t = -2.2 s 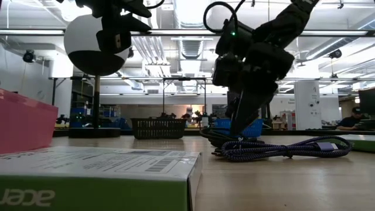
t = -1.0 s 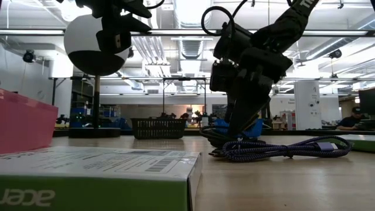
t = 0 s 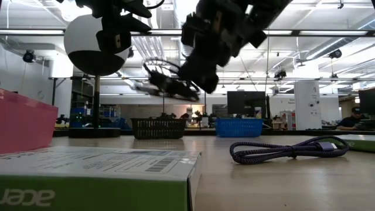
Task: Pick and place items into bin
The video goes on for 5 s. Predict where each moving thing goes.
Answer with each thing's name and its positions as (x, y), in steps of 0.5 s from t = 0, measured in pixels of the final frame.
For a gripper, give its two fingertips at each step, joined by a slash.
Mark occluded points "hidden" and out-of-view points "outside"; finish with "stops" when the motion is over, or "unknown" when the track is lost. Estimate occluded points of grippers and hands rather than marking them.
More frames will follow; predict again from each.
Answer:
black coiled cable: (167, 81) (166, 67) (169, 68) (166, 61) (165, 57) (163, 56) (130, 59) (97, 42) (36, 50) hidden hidden
robot's left gripper: (150, 28)/(151, 18) (150, 28)/(151, 18) (150, 35)/(153, 13) (149, 45)/(156, 22) (149, 59)/(156, 38) (151, 42)/(152, 38) (135, 24)/(135, 24) (103, 2)/(103, 2) (32, 4)/(32, 4) outside outside
robot's right gripper: (179, 74)/(179, 74) (174, 59)/(174, 59) (175, 50)/(175, 50) (172, 39)/(172, 39) (169, 31)/(169, 31) (169, 31)/(169, 31) (170, 34)/(170, 38) (181, 50)/(181, 57) (189, 62)/(188, 66) (190, 66)/(190, 69) (191, 67)/(190, 70)

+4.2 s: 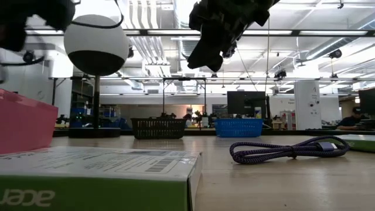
robot's left gripper: outside outside outside outside outside (49, 17)/outside outside outside stops
robot's right gripper: (189, 63)/(189, 67) (190, 67)/(190, 70) (191, 67)/(190, 70) (191, 67)/(190, 70) (191, 67)/(190, 70) (192, 68)/(192, 71) (228, 73)/(223, 80) (306, 95)/(279, 106) (345, 126)/(311, 136) (344, 140)/(309, 146) (344, 152)/(324, 154)

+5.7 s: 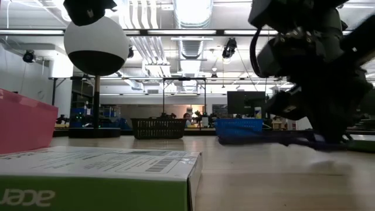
purple braided cable: (284, 138) (219, 63) hidden hidden hidden hidden hidden (147, 5) (41, 34) (24, 29) (11, 60)
robot's left gripper: (116, 5)/outside outside outside outside outside outside outside outside (98, 8)/(98, 8) (7, 28)/(7, 27) outside
robot's right gripper: (331, 145)/(330, 145) (264, 84)/(264, 85) (189, 28)/(189, 28) (176, 2)/(176, 3) (175, 5)/(175, 5) (175, 4)/(175, 4) (175, 4)/(175, 4) (178, 17)/(181, 28) (183, 31)/(187, 44) (185, 35)/(188, 46) (188, 42)/(191, 52)

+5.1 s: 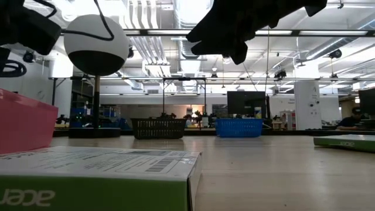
robot's left gripper: outside outside outside outside outside outside outside (112, 10)/outside (83, 63)/(108, 37) (23, 98)/(61, 74) (12, 119)/(53, 94)
robot's right gripper: (188, 42)/(191, 52) (188, 42)/(191, 52) (188, 42)/(191, 52) (189, 40)/(193, 53) (227, 57)/(227, 65) (239, 43)/(234, 60) (237, 39)/(230, 55) (241, 56)/(226, 67) (254, 35)/(225, 58) (289, 9)/(225, 21) (291, 76)/(218, 66)

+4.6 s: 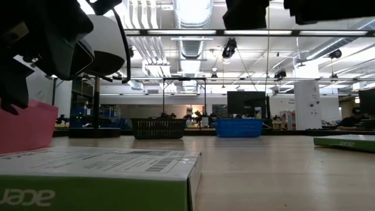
pink plastic bin: (26, 122) (26, 122) (27, 122) (27, 122) (27, 122) (30, 122) (38, 121) (42, 121) stops
green and white Acer box: (100, 179) (100, 179) (100, 179) (100, 179) (100, 179) (104, 180) (108, 181) (124, 182) (138, 183) stops
robot's left gripper: (21, 102)/(59, 78) (9, 116)/(50, 90) (26, 69)/(56, 53) (65, 102)/(93, 90) (34, 140)/(66, 130) (21, 167)/(56, 157) (10, 183)/(48, 172) (46, 155)/(83, 139) (122, 89)/(151, 69) outside (13, 49)/outside
robot's right gripper: (294, 21)/(228, 30) (287, 78)/(217, 68) (272, 50)/(209, 48) (273, 49)/(212, 53) (292, 49)/(221, 49) (308, 73)/(228, 65) (334, 79)/(241, 55) (334, 85)/(244, 67) (322, 111)/(245, 88) (335, 135)/(259, 113) (332, 137)/(260, 117)

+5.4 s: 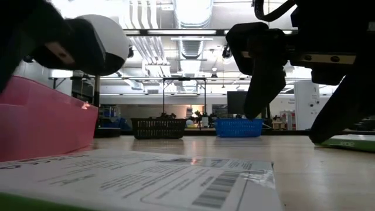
green and white Acer box: (138, 183) (138, 183) (140, 183) (142, 183) (142, 183) (161, 184) (202, 183) (203, 182) (173, 182) stops
robot's left gripper: outside outside (21, 160)/(20, 160) (39, 97)/(39, 97) (1, 145)/(1, 145) (35, 158)/(35, 158) (105, 159)/(105, 159) (168, 148)/(168, 148) (168, 92)/(168, 92) (68, 131)/(68, 131) (84, 148)/(84, 148)
robot's right gripper: (306, 138)/(250, 118) (341, 159)/(276, 138) outside/(311, 59) outside/(298, 101) outside/(270, 59) outside/(276, 76) outside/(285, 140) outside/(273, 89) outside/(274, 100) outside/(272, 97) (373, 186)/(258, 127)

